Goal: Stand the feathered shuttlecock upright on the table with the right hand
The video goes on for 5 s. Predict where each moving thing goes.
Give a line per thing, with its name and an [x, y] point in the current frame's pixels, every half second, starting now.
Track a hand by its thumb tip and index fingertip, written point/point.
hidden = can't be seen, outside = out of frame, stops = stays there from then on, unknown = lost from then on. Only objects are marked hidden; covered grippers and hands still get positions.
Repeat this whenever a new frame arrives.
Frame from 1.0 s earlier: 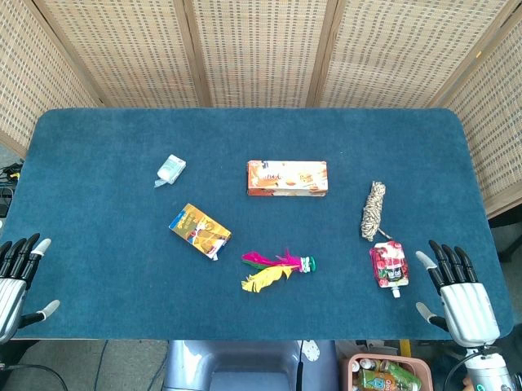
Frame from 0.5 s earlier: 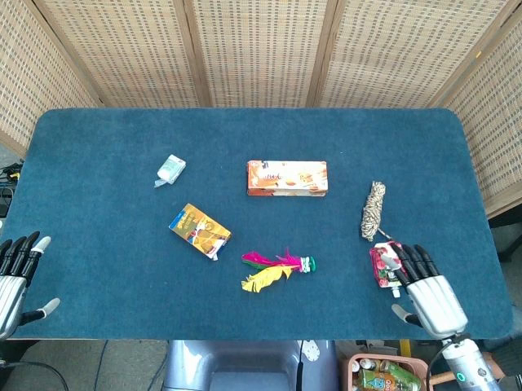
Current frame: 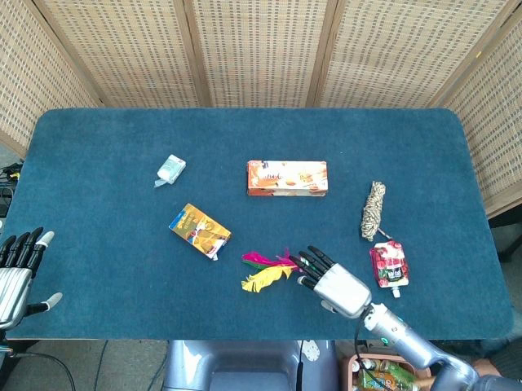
colorful feathered shuttlecock: [277, 269] [277, 269] [274, 263] [275, 267] [274, 267] [274, 267] [274, 267] [271, 256] [287, 246] [302, 254] [308, 267]
right robot hand: [322, 303]/[299, 280] [290, 296]/[268, 276] [277, 288]/[259, 268] [273, 283]/[254, 263] [265, 284]/[249, 268] [261, 283]/[246, 269] [259, 281]/[246, 268] [260, 265]/[251, 250] [289, 249]/[285, 232] [311, 262]/[309, 244] [320, 278]/[305, 240]

